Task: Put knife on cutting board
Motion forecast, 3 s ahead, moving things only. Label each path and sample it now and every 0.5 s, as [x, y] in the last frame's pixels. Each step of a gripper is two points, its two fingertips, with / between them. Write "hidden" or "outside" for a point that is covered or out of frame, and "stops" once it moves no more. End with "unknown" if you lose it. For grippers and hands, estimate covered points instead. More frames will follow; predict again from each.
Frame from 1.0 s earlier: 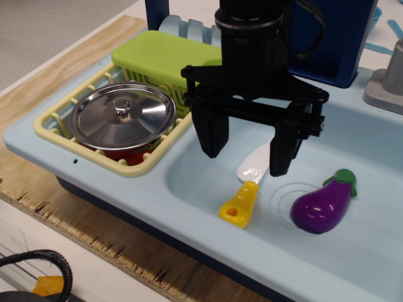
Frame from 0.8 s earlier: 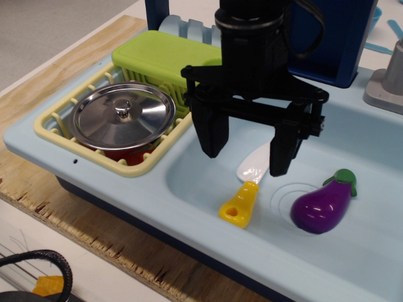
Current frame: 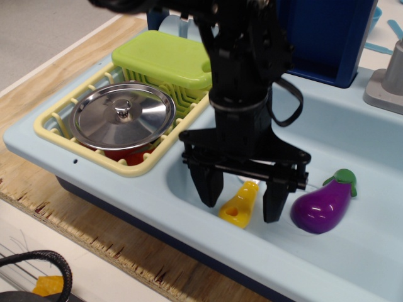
toy knife with yellow handle: [250, 184] [251, 184] [253, 185] [246, 148] [234, 106] [217, 52] [199, 38]
black robot gripper: [210, 206]/[271, 221] [223, 216]/[270, 230] [227, 215]/[257, 228] [221, 174]/[260, 187] [214, 138]/[260, 141] [202, 79]/[242, 75] [188, 65]/[222, 58]

